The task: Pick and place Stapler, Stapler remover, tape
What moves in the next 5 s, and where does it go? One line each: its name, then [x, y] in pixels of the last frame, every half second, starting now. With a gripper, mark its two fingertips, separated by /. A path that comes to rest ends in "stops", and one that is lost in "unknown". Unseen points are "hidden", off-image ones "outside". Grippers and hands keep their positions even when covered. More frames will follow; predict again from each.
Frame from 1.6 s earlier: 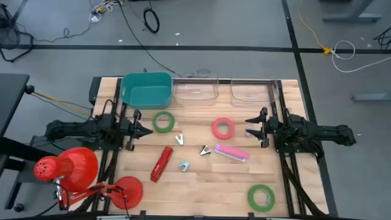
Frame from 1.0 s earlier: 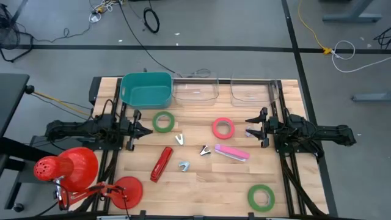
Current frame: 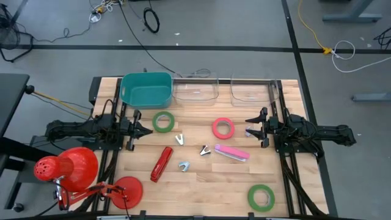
robot's right gripper: [245, 130]/[245, 121] [245, 130]/[245, 121] [245, 130]/[245, 121] [245, 130]/[245, 121] [253, 123]/[253, 114] [272, 108]/[271, 100] [275, 97]/[273, 92] [274, 96]/[273, 91] [275, 97]/[273, 92] [286, 90]/[283, 85] [288, 81]/[286, 74]

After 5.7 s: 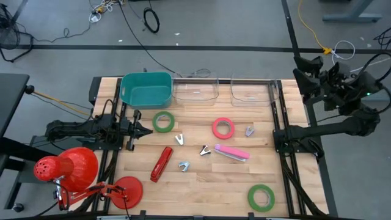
robot's right gripper: [289, 70]/[290, 58] [267, 85]/[270, 70] [250, 100]/[253, 86] [231, 111]/[234, 100] [220, 120]/[223, 109] [214, 124]/[219, 115] [213, 129]/[220, 120] [213, 132]/[220, 125] [215, 138]/[222, 130] stops

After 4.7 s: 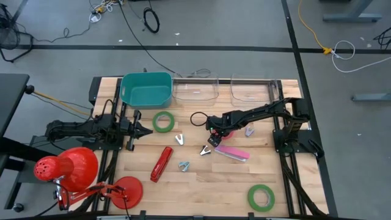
pink tape roll: [223, 128] [223, 128] [222, 128] [222, 128] [222, 124] [222, 115] [224, 109] [226, 106] [237, 93] [249, 83] [253, 80]
robot's right gripper: [214, 138]/[221, 131] [216, 137]/[219, 132] [216, 136]/[218, 133] [216, 137]/[218, 134] [215, 132]/[217, 130] [216, 124]/[218, 121] [218, 120]/[219, 117] [219, 115]/[221, 113] [229, 99]/[232, 97] [241, 88]/[243, 87] [244, 86]/[247, 84]

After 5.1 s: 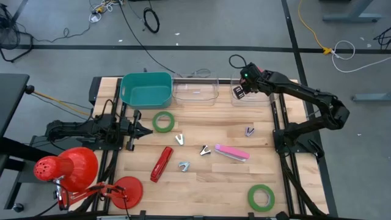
pink tape roll: [253, 79] [250, 84] [249, 87] [249, 87] [247, 89] [243, 93] stops
robot's right gripper: [244, 86]/[247, 84] [243, 89]/[246, 87] [242, 93]/[244, 91] [242, 93]/[244, 91] [241, 94]/[245, 90] [240, 94]/[246, 90] [239, 95]/[245, 90] [237, 95]/[243, 91] [234, 100]/[239, 95] [236, 118]/[240, 112] [241, 126]/[242, 118]

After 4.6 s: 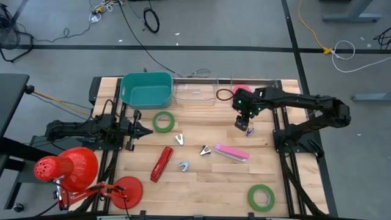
robot's right gripper: [238, 122]/[241, 115] [246, 128]/[244, 120] [253, 132]/[247, 125] [257, 136]/[251, 129] [257, 135]/[252, 129] [256, 134]/[251, 128] [255, 133]/[251, 129] [254, 132]/[252, 130] [254, 133]/[253, 132] [253, 132]/[253, 132] [249, 130]/[249, 130]

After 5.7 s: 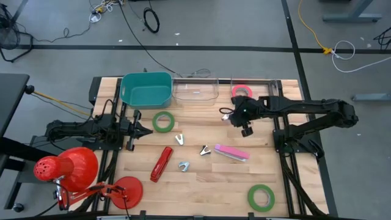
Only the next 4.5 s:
purple staple remover: [227, 117] [219, 106] [214, 101] [213, 100] [211, 100] [212, 103] [215, 104] [214, 98] [211, 89] [211, 80]
robot's left gripper: [153, 132]/[153, 132] [153, 132]/[153, 133] [153, 132]/[153, 132] [153, 132]/[153, 132] [148, 128]/[148, 128] [139, 120]/[139, 120] [134, 112]/[134, 113] [146, 99]/[146, 104] [156, 88]/[158, 100] [175, 87]/[178, 100]
robot's right gripper: [230, 119]/[230, 119] [221, 108]/[221, 108] [217, 104]/[217, 104] [215, 103]/[215, 103] [214, 102]/[214, 102] [216, 106]/[216, 106] [220, 107]/[220, 107] [218, 102]/[218, 102] [214, 93]/[214, 93] [214, 83]/[214, 83]

